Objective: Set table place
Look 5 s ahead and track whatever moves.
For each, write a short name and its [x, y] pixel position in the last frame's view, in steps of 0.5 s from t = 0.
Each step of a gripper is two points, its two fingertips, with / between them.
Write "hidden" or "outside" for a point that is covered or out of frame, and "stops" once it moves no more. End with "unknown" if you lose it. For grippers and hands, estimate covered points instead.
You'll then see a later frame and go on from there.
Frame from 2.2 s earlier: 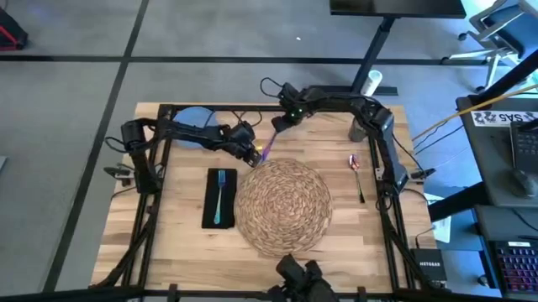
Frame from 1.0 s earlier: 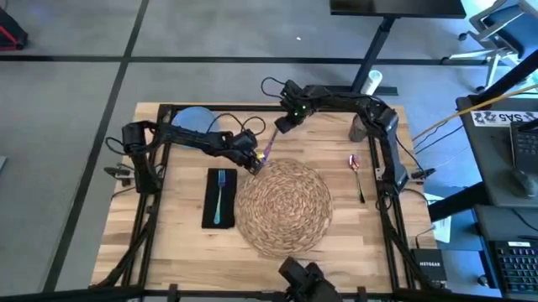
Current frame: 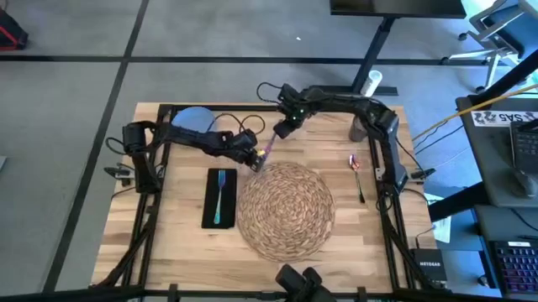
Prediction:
iridescent purple knife: [268, 148] [271, 143] [272, 142] [273, 141] stops
left gripper: [264, 152]/[262, 157] [265, 143]/[264, 150] [266, 142]/[264, 148] [268, 143]/[266, 150] [270, 145]/[267, 151] [273, 142]/[270, 148] stops
right gripper: [276, 133]/[279, 130] [292, 129]/[290, 121] [303, 132]/[301, 120] [300, 136]/[297, 124] stops

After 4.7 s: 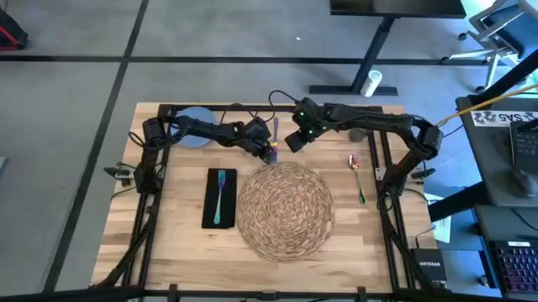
right gripper: [299, 138]/[297, 126] [300, 138]/[297, 126] [300, 138]/[298, 127] [295, 143]/[293, 132] [289, 147]/[289, 138] [284, 151]/[284, 143] [284, 153]/[284, 145] [283, 159]/[283, 151] [284, 164]/[283, 157] stops

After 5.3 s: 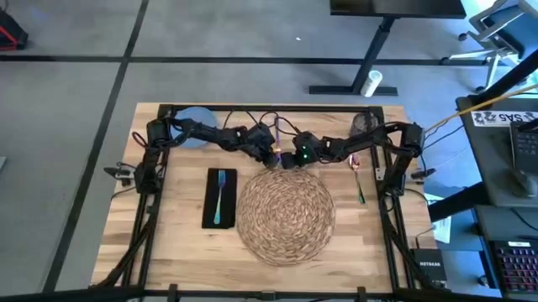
left gripper: [280, 150]/[277, 154] [281, 147]/[278, 152] [284, 144]/[281, 150] [284, 143]/[281, 149] [284, 143]/[281, 148] [284, 142]/[282, 148] [286, 140]/[284, 146] [287, 139]/[285, 144] [289, 137]/[287, 143] stops
right gripper: [286, 164]/[285, 156] [289, 157]/[288, 149] [288, 155]/[288, 148] [290, 152]/[289, 145] [291, 150]/[290, 141] [293, 147]/[291, 138] [294, 143]/[292, 135] [296, 139]/[294, 131] [298, 136]/[296, 128] [300, 135]/[297, 126] [302, 133]/[298, 125]

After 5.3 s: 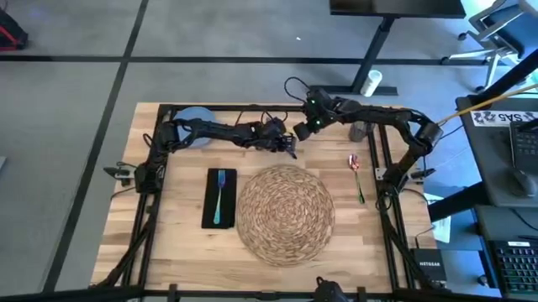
left gripper: [291, 133]/[290, 139] [291, 131]/[291, 138] [290, 124]/[290, 133] [290, 126]/[290, 134] [290, 123]/[291, 132] [289, 123]/[290, 131] [285, 125]/[285, 132] [280, 128]/[279, 134] [273, 129]/[271, 135] [266, 130]/[264, 136] [261, 135]/[259, 140]
right gripper: [303, 133]/[299, 124] [304, 135]/[301, 127] [305, 136]/[302, 128] [305, 136]/[302, 128] [307, 139]/[303, 131] [307, 140]/[303, 132] [306, 143]/[302, 135] [305, 147]/[301, 140] [302, 151]/[299, 145] [299, 156]/[295, 149] [298, 157]/[295, 150]

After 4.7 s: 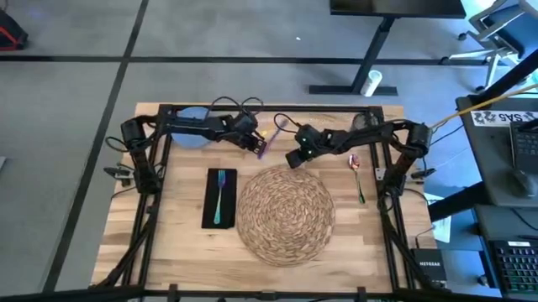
round woven placemat: [285, 216] [285, 216] [285, 216] [285, 216] [285, 216] [285, 221] [284, 231] [283, 237] stops
left gripper: [266, 133]/[263, 138] [257, 137]/[256, 142] [254, 130]/[253, 135] [259, 133]/[257, 139] [263, 137]/[261, 142] stops
right gripper: [298, 157]/[295, 150] [298, 157]/[295, 150] [298, 157]/[295, 150] [298, 157]/[295, 150] [298, 157]/[295, 150] [297, 163]/[294, 157] [295, 174]/[291, 167] stops

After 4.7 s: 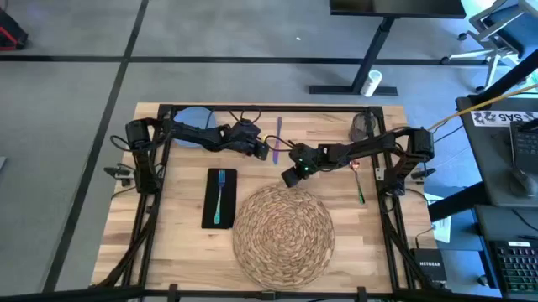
left gripper: [267, 136]/[266, 142] [267, 136]/[266, 142] [268, 134]/[266, 141] [268, 133]/[266, 140] [272, 133]/[270, 139] [274, 131]/[272, 137] [274, 130]/[272, 137] [275, 133]/[272, 138] [277, 138]/[274, 141] [279, 141]/[276, 144] [282, 142]/[278, 145]
right gripper: [293, 179]/[290, 172] [293, 175]/[290, 169] [293, 163]/[290, 156] [292, 158]/[289, 150] [291, 156]/[288, 149] [292, 156]/[289, 148] [298, 154]/[295, 145] [307, 151]/[303, 139] stops

